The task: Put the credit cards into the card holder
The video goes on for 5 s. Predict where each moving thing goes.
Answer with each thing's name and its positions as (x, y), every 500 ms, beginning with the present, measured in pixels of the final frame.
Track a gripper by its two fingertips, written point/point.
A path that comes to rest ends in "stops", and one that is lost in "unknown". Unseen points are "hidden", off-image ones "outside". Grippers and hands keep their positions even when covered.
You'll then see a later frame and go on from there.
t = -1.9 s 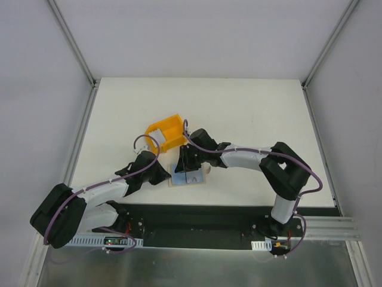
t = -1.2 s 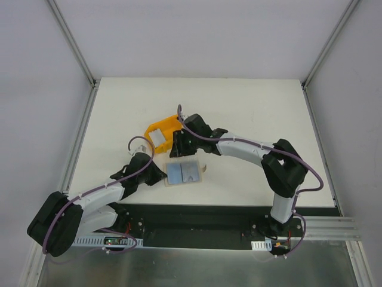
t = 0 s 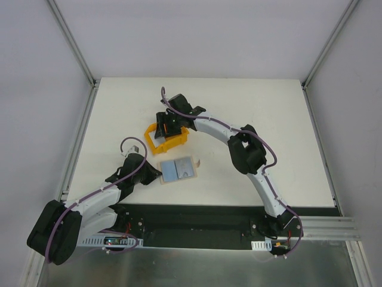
white card with black stripe: (162, 136) (162, 136) (162, 136) (163, 136) (164, 136) (165, 136) (168, 132) hidden hidden hidden (182, 165)
robot's right gripper: (157, 137)/(166, 136) (159, 137)/(163, 137) (162, 136)/(163, 136) (164, 135)/(165, 135) (165, 134)/(166, 134) (164, 136)/(167, 136) (170, 133)/(170, 133) (174, 115)/(174, 115) (186, 127)/(186, 127) (184, 149)/(184, 149) (182, 165)/(182, 165)

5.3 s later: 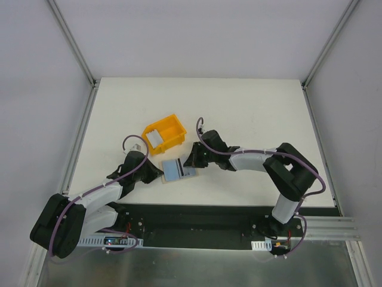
robot's right gripper: (184, 165)/(184, 165) (182, 167)/(182, 167) (182, 167)/(182, 167) (181, 167)/(181, 167) (183, 167)/(183, 167) (183, 168)/(183, 168) (181, 168)/(181, 168) (182, 166)/(182, 166) (180, 168)/(180, 168) stops

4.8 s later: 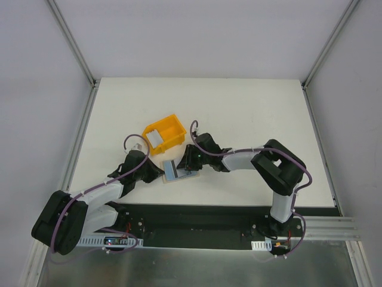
robot's right gripper: (178, 167)/(181, 168) (181, 167)/(185, 167) (177, 169)/(180, 169) (174, 170)/(177, 170) (179, 169)/(183, 169) (181, 167)/(186, 167) (182, 168)/(186, 167) (190, 156)/(196, 155) (198, 159)/(206, 158) (204, 162)/(204, 162) (200, 169)/(200, 169)

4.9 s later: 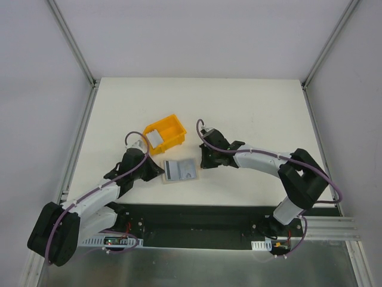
beige card holder: (181, 170) (189, 172) (194, 174) (195, 174) (194, 174) (194, 173) (194, 173) (196, 173) (197, 174) stops
white card with black stripe: (172, 170) (184, 171) hidden hidden hidden hidden hidden hidden hidden hidden hidden
robot's left gripper: (164, 170)/(164, 170) (178, 169)/(179, 169) (198, 172)/(199, 172) (199, 176)/(206, 176) (184, 169)/(193, 170) (175, 173)/(181, 173) (180, 173)/(187, 173) (186, 174)/(191, 174) (189, 175)/(194, 175) (190, 175)/(195, 175) (191, 174)/(197, 174)
robot's right gripper: (202, 166)/(202, 166) (198, 174)/(198, 174) (207, 173)/(207, 173) (210, 171)/(210, 171) (209, 171)/(209, 171) (208, 172)/(208, 172) (208, 173)/(208, 173) (207, 172)/(207, 172) (203, 170)/(203, 170) (200, 174)/(201, 174) (199, 173)/(201, 173)

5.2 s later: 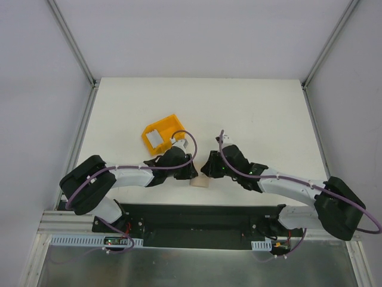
robot's right gripper: (202, 169)/(204, 169) (215, 172)/(216, 172) (210, 173)/(211, 173) (210, 173)/(212, 173) (207, 173)/(208, 173) (205, 174)/(207, 174) (205, 175)/(206, 175) (204, 175)/(206, 175) (206, 176)/(208, 176) (208, 175)/(210, 175) (209, 177)/(211, 177)

